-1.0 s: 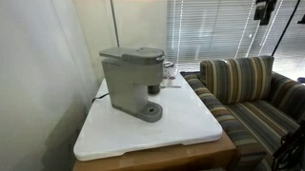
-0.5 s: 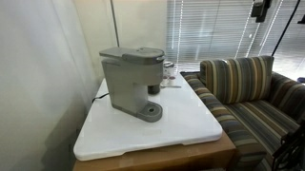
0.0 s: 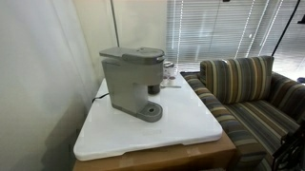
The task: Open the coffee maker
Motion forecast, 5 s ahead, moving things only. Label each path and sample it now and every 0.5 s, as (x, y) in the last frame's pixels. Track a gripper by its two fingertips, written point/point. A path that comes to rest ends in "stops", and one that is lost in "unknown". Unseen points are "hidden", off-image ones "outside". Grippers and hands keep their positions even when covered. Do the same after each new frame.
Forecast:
gripper: (226, 2)/outside (213, 3)/outside outside (160, 14)/(153, 12) (149, 25)/(144, 24) (149, 30)/(148, 30) (148, 31)/(148, 31) (148, 38)/(148, 38) (147, 52)/(147, 52) stops

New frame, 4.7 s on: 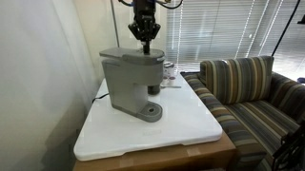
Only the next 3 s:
gripper: (146, 52)/(146, 52) (146, 52)/(146, 52) (146, 51)/(145, 51) (143, 48)/(143, 48) (140, 38)/(140, 38) (144, 29)/(144, 29) (147, 33)/(142, 34)

